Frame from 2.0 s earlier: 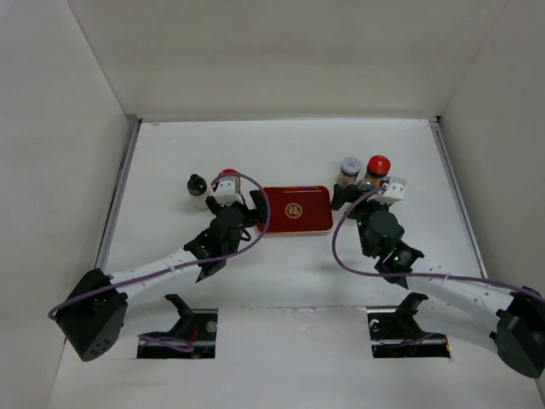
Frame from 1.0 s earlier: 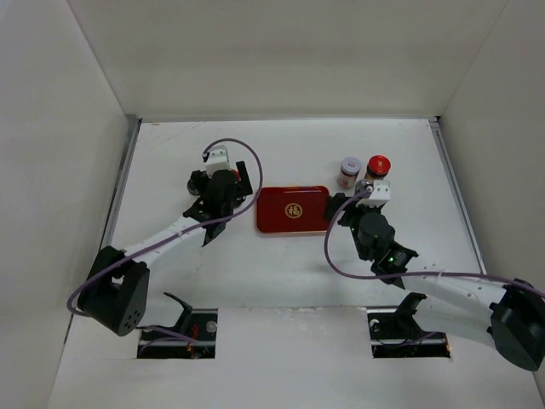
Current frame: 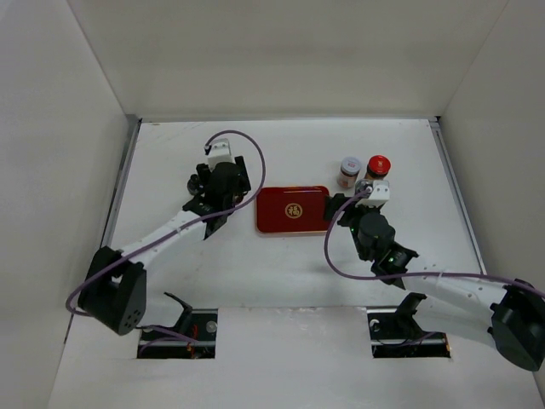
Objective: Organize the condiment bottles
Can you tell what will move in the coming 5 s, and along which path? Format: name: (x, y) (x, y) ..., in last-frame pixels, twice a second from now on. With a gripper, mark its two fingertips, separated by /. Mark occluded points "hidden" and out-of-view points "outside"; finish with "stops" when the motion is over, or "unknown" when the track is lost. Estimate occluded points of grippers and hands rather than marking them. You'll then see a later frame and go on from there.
grey-capped clear grinder: (359, 199) (359, 199) (359, 199) (359, 199) (359, 199) (359, 199) (316, 192) (297, 192) stops
robot's left gripper: (219, 178)/(240, 174) (256, 183)/(278, 184) (260, 183)/(281, 184) (257, 175)/(285, 175) (246, 183)/(278, 184) (225, 201)/(255, 199) (213, 201)/(242, 196) (216, 202)/(245, 197) (219, 204)/(248, 200) stops
robot's right gripper: (326, 195)/(355, 196) (327, 194)/(356, 195) (337, 193)/(351, 194) (356, 186)/(385, 194) (355, 183)/(383, 191) (354, 187)/(375, 192) (300, 172)/(322, 172) (287, 179)/(308, 178) (291, 170)/(319, 172) (378, 153)/(405, 166) (367, 162)/(393, 171)

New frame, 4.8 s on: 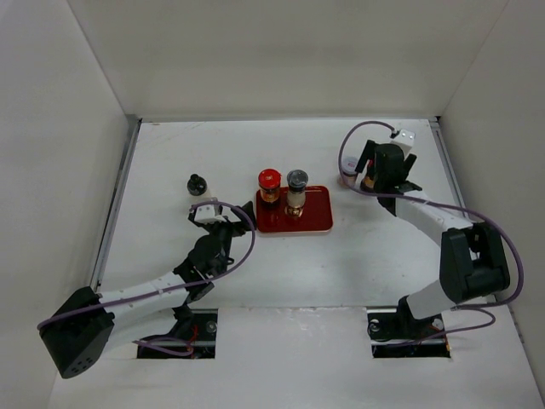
red-lidded sauce jar: (375, 175) (378, 181) (357, 185) (329, 184) (319, 183) stops
small white-lidded jar: (348, 172) (348, 172) (348, 172) (348, 172) (348, 172) (348, 172) hidden hidden hidden (307, 211) (307, 211)
robot's left gripper: (221, 205)/(250, 201) (223, 205)/(252, 202) (223, 205)/(252, 202) (223, 205)/(252, 202) (224, 206)/(253, 202) (224, 206)/(253, 203) (224, 207)/(254, 204) (224, 207)/(253, 204) (221, 205)/(250, 201) (208, 206)/(237, 198) (183, 187)/(213, 172)
robot's right gripper: (366, 160)/(393, 169) (370, 166)/(390, 174) (340, 172)/(363, 176) (312, 173)/(334, 174) (308, 168)/(335, 170) (341, 155)/(368, 162) (342, 165)/(360, 169) (343, 179)/(364, 183) (307, 207)/(327, 205) (294, 199)/(323, 198) (323, 194)/(352, 195)

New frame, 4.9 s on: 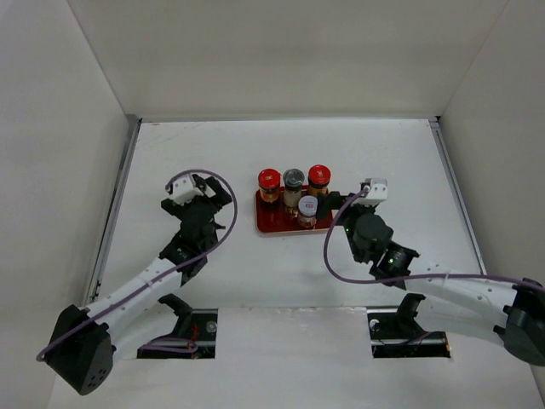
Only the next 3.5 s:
black-capped white bottle: (199, 192) hidden hidden hidden (278, 210) stops
robot's left gripper: (186, 194)/(216, 180) (186, 193)/(215, 181) (190, 186)/(206, 178) (237, 187)/(256, 186) (264, 200)/(282, 202) (267, 197)/(296, 201) (236, 183)/(268, 181) (198, 206)/(228, 196)
robot's right gripper: (319, 192)/(349, 193) (324, 194)/(354, 194) (321, 196)/(351, 196) (324, 195)/(354, 195) (327, 194)/(356, 195) (331, 194)/(360, 196) (344, 192)/(372, 197) (360, 188)/(387, 199)

